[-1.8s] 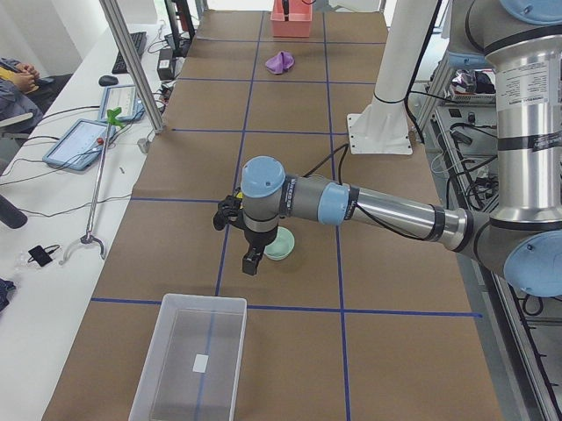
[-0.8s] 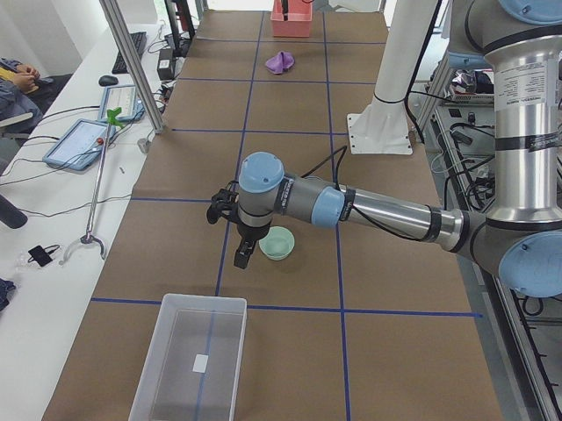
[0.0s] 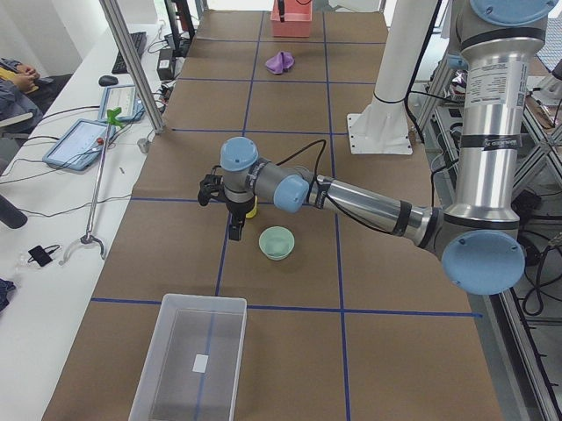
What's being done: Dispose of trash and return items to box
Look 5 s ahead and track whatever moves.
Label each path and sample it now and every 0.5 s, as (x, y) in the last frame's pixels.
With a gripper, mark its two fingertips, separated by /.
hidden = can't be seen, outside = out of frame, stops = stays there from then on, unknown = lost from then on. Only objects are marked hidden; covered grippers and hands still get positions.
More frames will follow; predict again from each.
yellow cup: (249, 204) (249, 204) (249, 204) (249, 204) (249, 204) (249, 204) (249, 204) (241, 190) (229, 238) (216, 293) (211, 324)
robot's left gripper: (237, 240)/(245, 215) (241, 223)/(248, 202) (240, 221)/(247, 202) (242, 219)/(248, 201) (242, 220)/(247, 203) (243, 218)/(246, 209) (245, 212)/(245, 211) (239, 197)/(239, 196) (214, 234)/(215, 233) (196, 311)/(196, 309) (201, 341)/(201, 340)

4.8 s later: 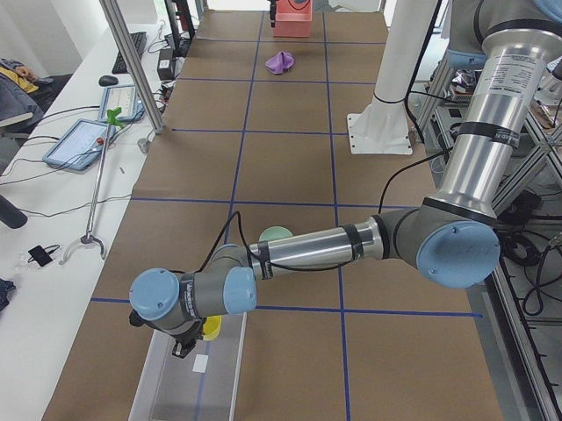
yellow cup: (209, 325) (215, 323) (220, 320) stops
robot's left gripper: (200, 338)/(200, 336) (206, 334)/(207, 333) (217, 329)/(217, 328) (208, 342)/(214, 324) (210, 310)/(217, 280) (254, 277)/(257, 250) (268, 278)/(270, 253) (263, 280)/(264, 255) (263, 275)/(265, 251) (269, 269)/(271, 245) (271, 267)/(273, 250)

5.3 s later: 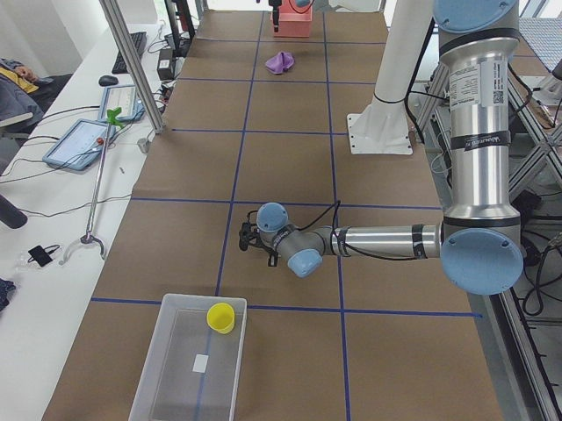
robot's left gripper: (274, 257)/(275, 254) (271, 221)/(271, 221) (249, 234)/(249, 233) (202, 292)/(202, 291) (194, 337)/(194, 336) (183, 367)/(183, 366) (194, 358)/(194, 357) (198, 358)/(198, 358) (200, 368)/(195, 347) (191, 344)/(188, 311) (204, 278)/(204, 247)

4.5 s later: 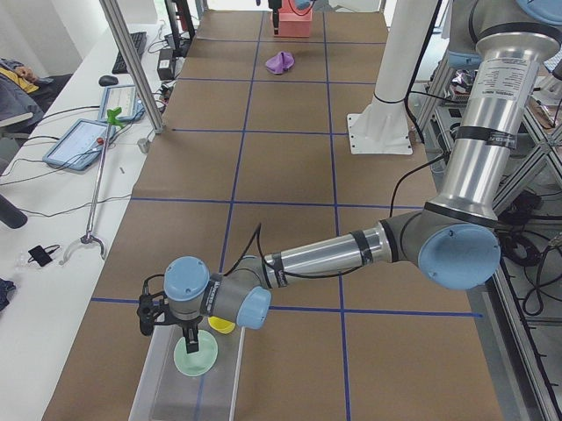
purple cloth: (279, 62) (279, 62) (279, 62) (279, 62) (277, 55) (275, 47) (282, 12) (288, 2) (293, 5) (297, 13) (298, 16)
robot's left gripper: (191, 342)/(188, 309) (205, 276)/(205, 245) (226, 236)/(224, 208) (234, 235)/(231, 209) (236, 239)/(233, 212) (237, 239)/(234, 213) (238, 240)/(235, 214) (239, 242)/(236, 215) stops
robot's right gripper: (276, 36)/(276, 30) (276, 38)/(277, 33) (279, 51)/(279, 45) (282, 60)/(281, 52) (282, 59)/(282, 58) (276, 35)/(276, 35) outside outside outside outside (299, 1)/outside

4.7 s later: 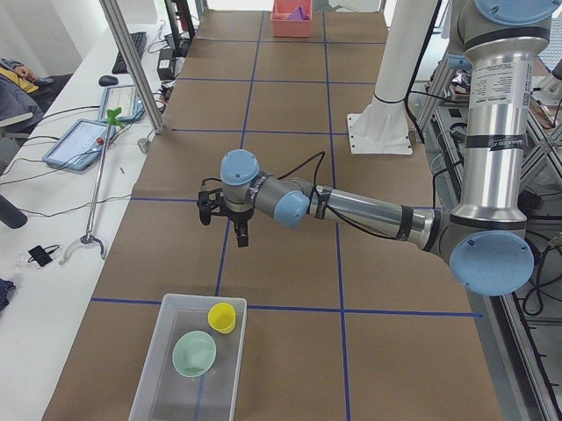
robot's left gripper: (241, 243)/(238, 217) (240, 244)/(239, 217) (236, 266)/(243, 239) (239, 284)/(248, 255) (236, 283)/(247, 253) (234, 281)/(244, 251) (238, 276)/(248, 247) (234, 269)/(248, 241) (238, 274)/(254, 247) (231, 266)/(244, 238) (234, 269)/(246, 240)
robot's right gripper: (300, 0)/outside (297, 0)/outside (286, 4)/outside (282, 13)/(280, 7) (281, 16)/(279, 10) (281, 19)/(278, 13) stops

